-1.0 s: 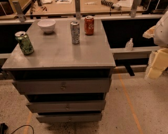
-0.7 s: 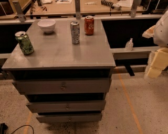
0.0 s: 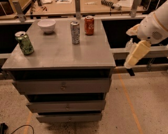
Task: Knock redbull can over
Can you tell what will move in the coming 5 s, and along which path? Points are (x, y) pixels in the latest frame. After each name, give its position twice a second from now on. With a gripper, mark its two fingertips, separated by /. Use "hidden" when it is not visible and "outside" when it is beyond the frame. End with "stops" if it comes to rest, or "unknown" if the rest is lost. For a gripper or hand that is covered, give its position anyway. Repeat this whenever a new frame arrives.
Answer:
silver Red Bull can: (75, 32) (75, 32) (75, 32) (75, 32) (75, 32) (75, 32) (75, 32) (75, 32) (75, 32) (74, 31) (73, 25)
robot gripper: (126, 67)/(127, 33) (110, 61)/(114, 32) (97, 57)/(106, 31) (94, 53)/(106, 28) (91, 52)/(105, 27) (81, 48)/(94, 29) (75, 45)/(87, 30) (71, 42)/(81, 28) (67, 38)/(77, 26) (67, 35)/(74, 25) (67, 30)/(72, 21)

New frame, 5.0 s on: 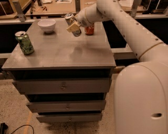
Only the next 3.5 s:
silver Red Bull can: (73, 25) (70, 25) (72, 32) (74, 39) (75, 41) (72, 46) (71, 47) (71, 47)
robot gripper: (67, 30)/(72, 21) (66, 32)/(70, 22) (69, 40)/(72, 29) (73, 47)/(75, 35) (74, 48)/(76, 36) (75, 52)/(78, 36) (78, 49)/(80, 33) (82, 44)/(84, 28)

